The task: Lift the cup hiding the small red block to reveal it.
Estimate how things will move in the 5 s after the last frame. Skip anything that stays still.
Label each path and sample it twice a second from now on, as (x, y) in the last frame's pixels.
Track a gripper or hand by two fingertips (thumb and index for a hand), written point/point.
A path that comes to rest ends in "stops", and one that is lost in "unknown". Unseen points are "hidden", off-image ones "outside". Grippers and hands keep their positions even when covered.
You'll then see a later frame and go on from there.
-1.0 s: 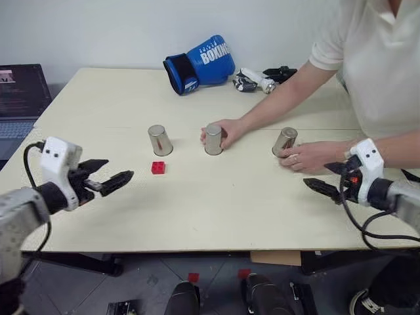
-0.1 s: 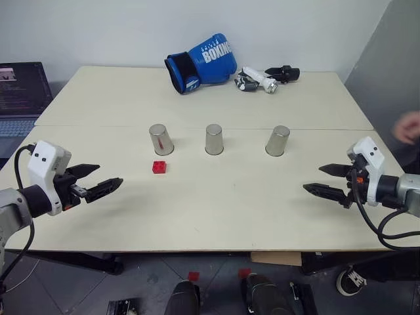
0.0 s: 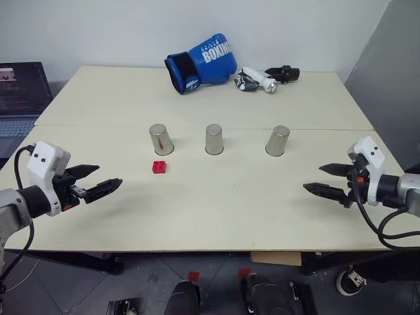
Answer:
steel cup: (161, 140) (161, 140) (160, 139) (159, 132) (162, 141) (177, 146) (207, 144) (205, 144) (203, 144) (202, 144) (206, 142)
steel cup: (214, 140) (214, 140) (214, 140) (214, 140) (209, 138) (196, 133) (162, 142) (160, 143) stops
left gripper: (100, 167)/(123, 180) (99, 167)/(122, 181) (98, 167)/(121, 181) (98, 168)/(120, 182) (98, 167)/(120, 182) (100, 165)/(121, 180) (100, 165)/(121, 180) (154, 176)/(173, 197) (156, 172)/(176, 192) (158, 168)/(180, 186) (159, 167)/(181, 185)
right gripper: (318, 168)/(303, 185) (317, 169)/(302, 186) (317, 170)/(302, 187) (318, 168)/(302, 185) (318, 167)/(302, 184) (319, 167)/(303, 183) (319, 166)/(303, 183) (250, 159)/(234, 175) (227, 149)/(216, 161) (205, 139)/(198, 148) (202, 133)/(197, 141)
hand on the left: outside outside outside (164, 134)/(146, 123) (176, 141)/(155, 133) (205, 136)/(186, 128) (231, 137)/(214, 130) outside outside outside outside
hand on the right: outside outside outside (395, 132)/(388, 137) (308, 117)/(296, 121) (179, 141)/(164, 149) (161, 127)/(140, 121) (364, 114)/(355, 117) outside outside outside

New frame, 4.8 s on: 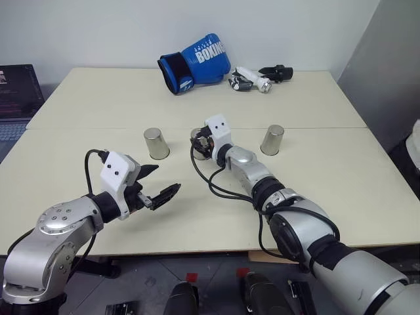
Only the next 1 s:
steel cup: (201, 144) (215, 140) (228, 137)
right gripper: (196, 135)/(191, 142) (212, 132)/(206, 140) (228, 129)/(222, 138)

